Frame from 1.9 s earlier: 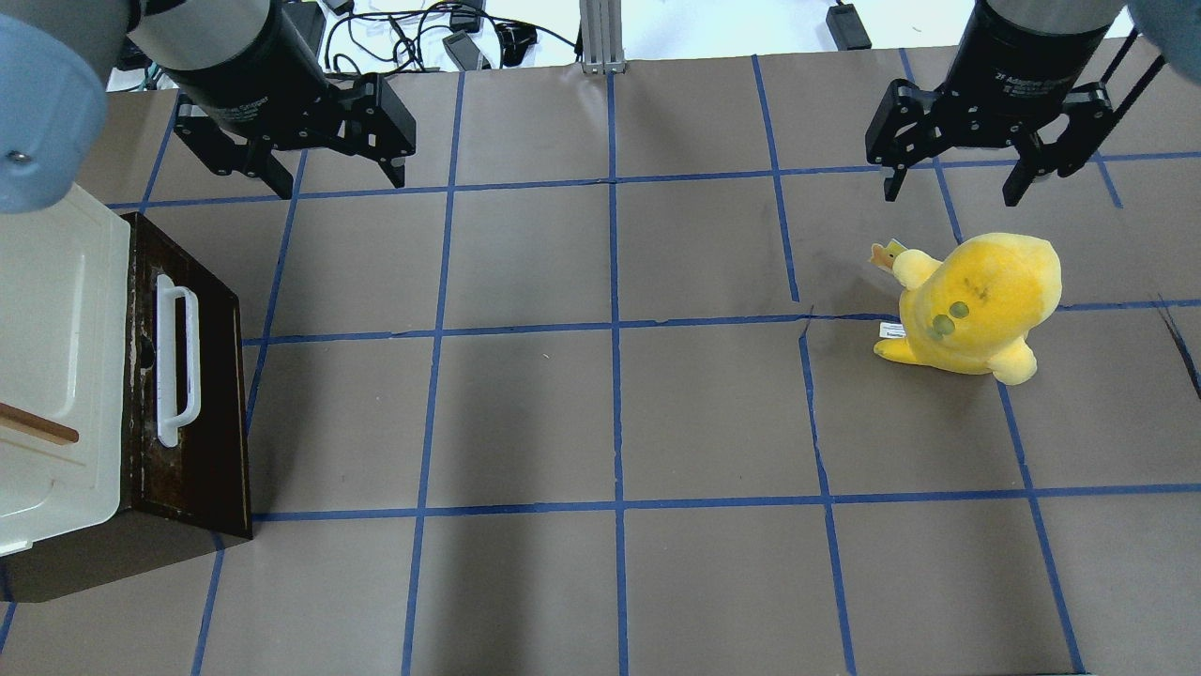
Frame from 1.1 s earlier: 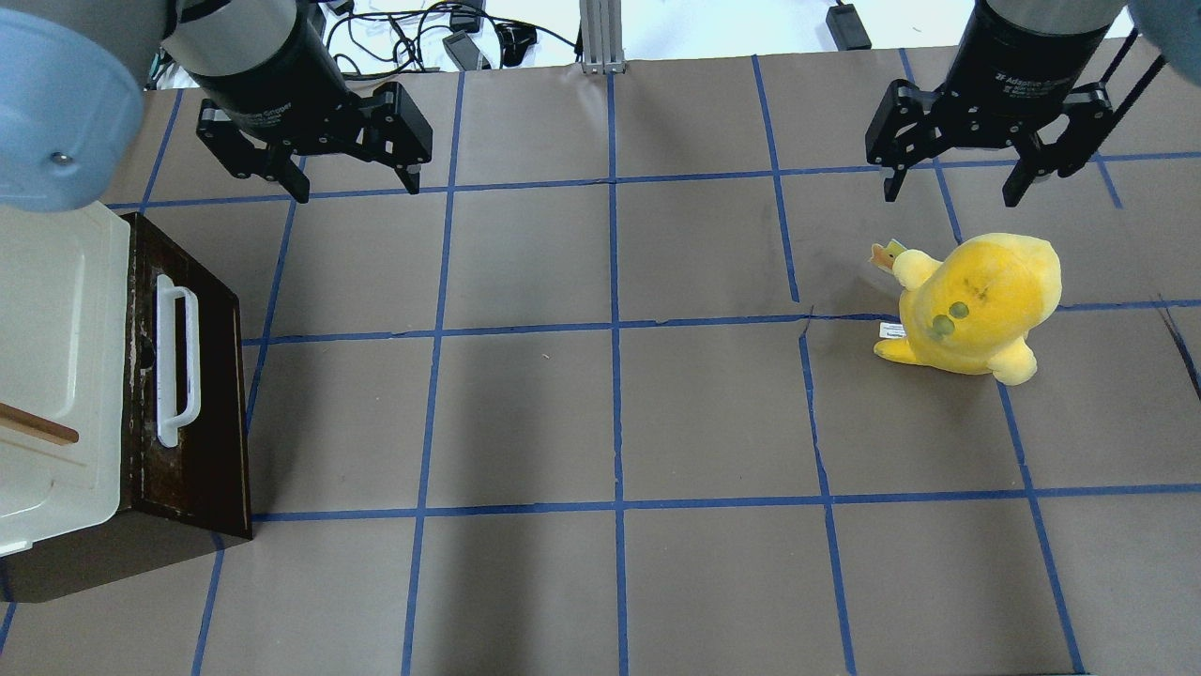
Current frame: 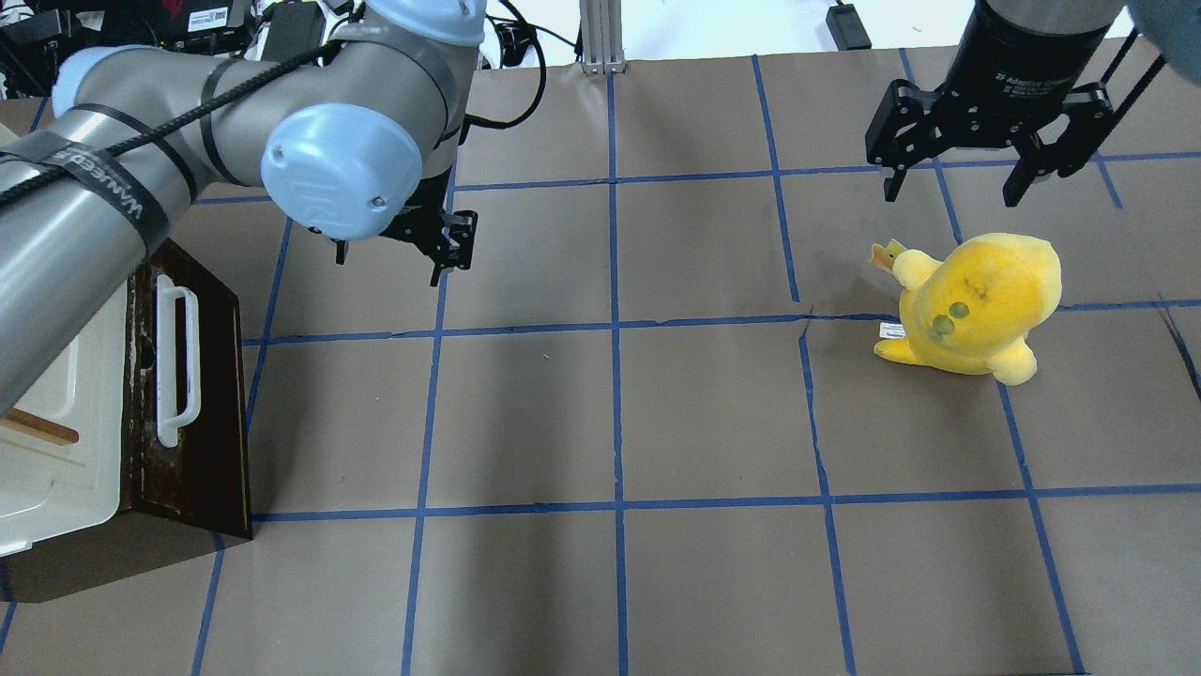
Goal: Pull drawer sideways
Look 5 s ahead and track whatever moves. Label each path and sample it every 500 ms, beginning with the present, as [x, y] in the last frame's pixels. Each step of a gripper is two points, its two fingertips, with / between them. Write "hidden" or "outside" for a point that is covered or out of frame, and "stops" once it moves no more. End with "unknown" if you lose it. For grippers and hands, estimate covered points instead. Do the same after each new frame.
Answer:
dark wooden drawer with white handle: [113, 377] [113, 377] [113, 377] [113, 377] [113, 377] [113, 377] [113, 377] [113, 377] [113, 377] [120, 372] [141, 364]
robot's left gripper: [347, 258]/[431, 276] [278, 299]/[351, 336] [226, 298]/[290, 342] [214, 310]/[270, 361] [202, 311]/[256, 363] [183, 310]/[235, 365] [169, 323]/[211, 369] [168, 332]/[199, 366] [171, 337]/[190, 358] [181, 333]/[199, 354] [206, 319]/[223, 341]

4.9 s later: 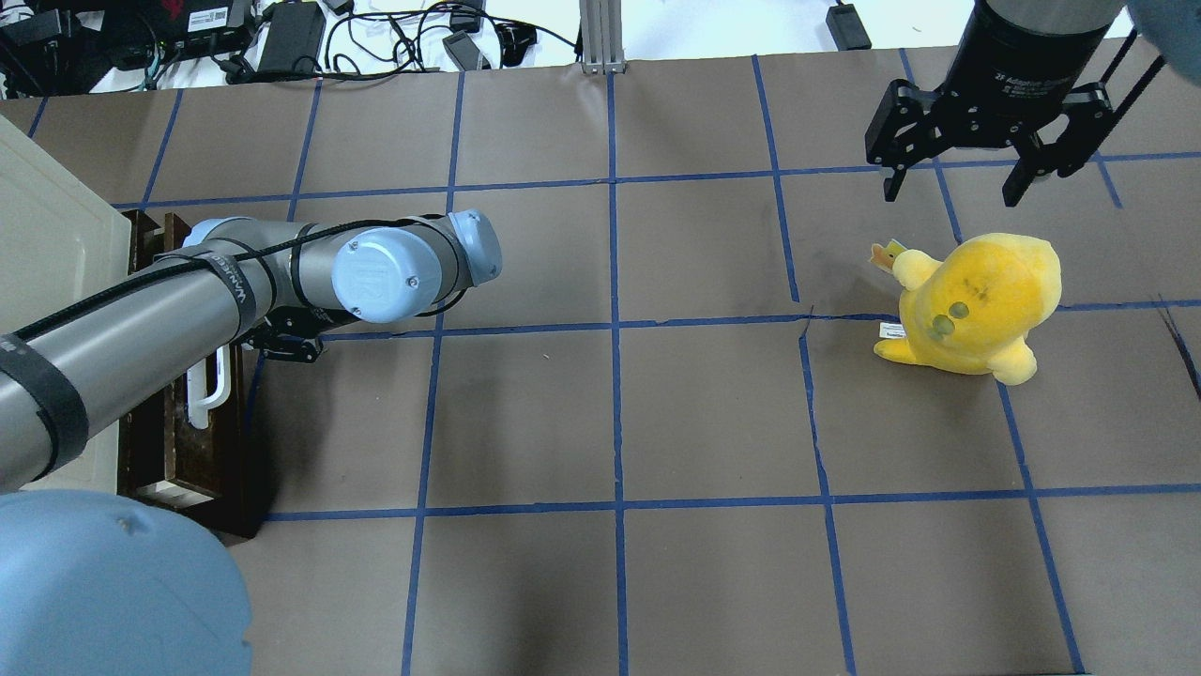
dark wooden drawer with white handle: [141, 364] [142, 364] [146, 362] [149, 361] [151, 361] [161, 361] [170, 361] [181, 359] [187, 359] [192, 360] [197, 362]
robot's left gripper: [203, 321]/[220, 342] [206, 320]/[223, 342] [210, 318]/[226, 340] [213, 314]/[228, 337] [218, 318]/[234, 340] [232, 315]/[247, 338] [239, 314]/[253, 337] [249, 311]/[262, 334] [259, 309]/[272, 332] stops

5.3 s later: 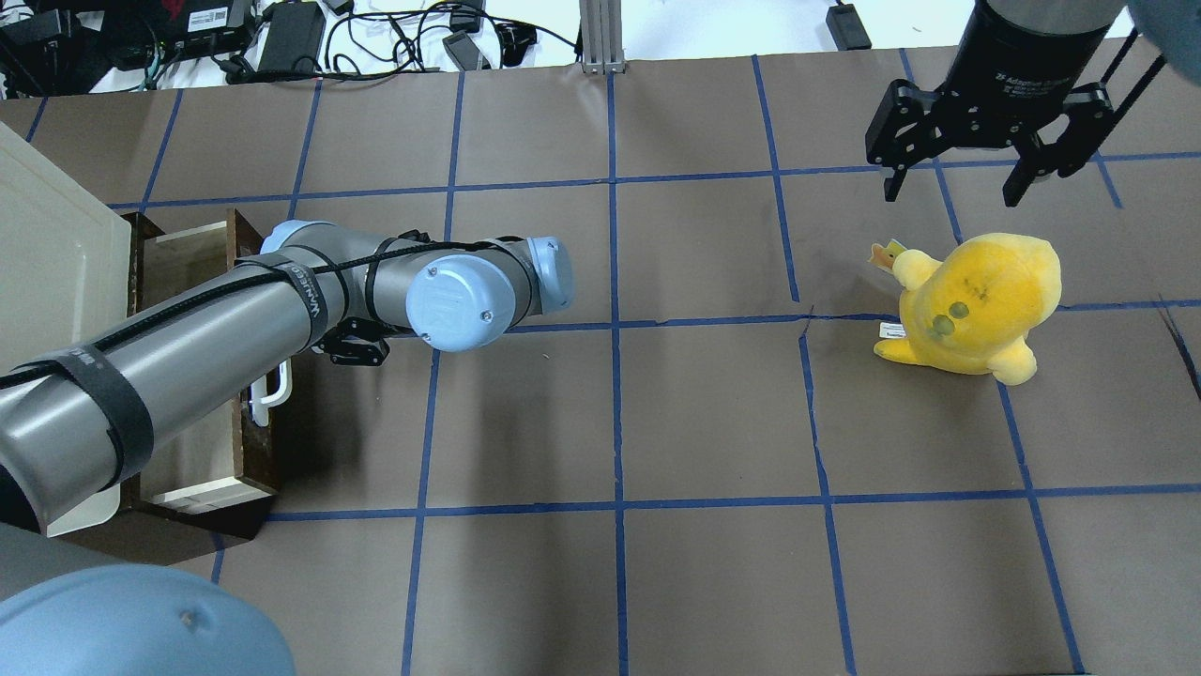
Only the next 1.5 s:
robot's left gripper: [267, 303]/[288, 337] [283, 289]/[348, 337] [322, 267]/[415, 287] [290, 250]/[399, 251]

